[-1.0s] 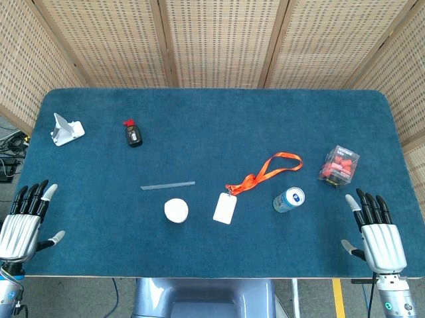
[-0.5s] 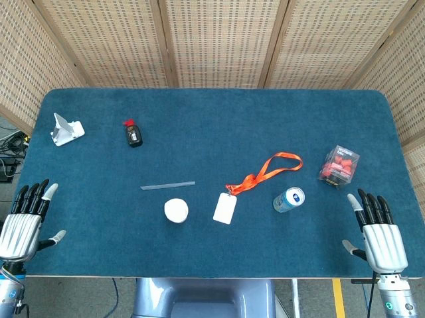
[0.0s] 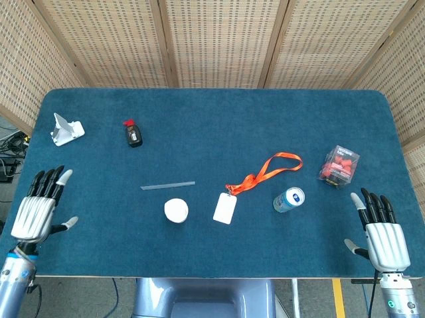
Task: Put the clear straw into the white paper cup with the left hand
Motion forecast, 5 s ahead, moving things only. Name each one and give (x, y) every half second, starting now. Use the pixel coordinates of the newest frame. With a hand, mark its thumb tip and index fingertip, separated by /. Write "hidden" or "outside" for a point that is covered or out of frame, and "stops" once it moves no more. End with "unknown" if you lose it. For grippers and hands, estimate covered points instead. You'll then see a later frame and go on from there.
clear straw: (167, 185) (167, 185) (167, 185) (167, 185) (167, 185) (167, 186) (164, 184) (158, 176) (175, 183) (197, 205) (192, 208)
left hand: (77, 218)/(71, 171) (120, 193)/(126, 166) (143, 190)/(148, 172) (154, 187)/(155, 179) (153, 188)/(155, 181) (155, 189)/(156, 184) (150, 185)/(151, 181) (141, 175)/(143, 172) (161, 185)/(164, 180) (185, 206)/(189, 203) (183, 211)/(186, 208)
right hand: (345, 240)/(352, 193) (351, 238)/(360, 191) (354, 236)/(366, 190) (356, 235)/(369, 188) (356, 235)/(370, 188) (356, 235)/(369, 188) (356, 236)/(369, 188) stops

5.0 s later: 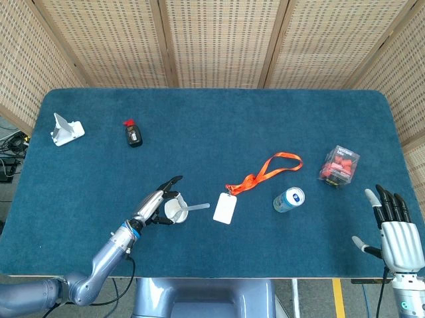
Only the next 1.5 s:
clear straw: (192, 208) (198, 200) (192, 205) (191, 206)
left hand: (183, 211)/(186, 208) (181, 219)/(186, 205) (177, 219)/(179, 178) (164, 205)/(162, 161)

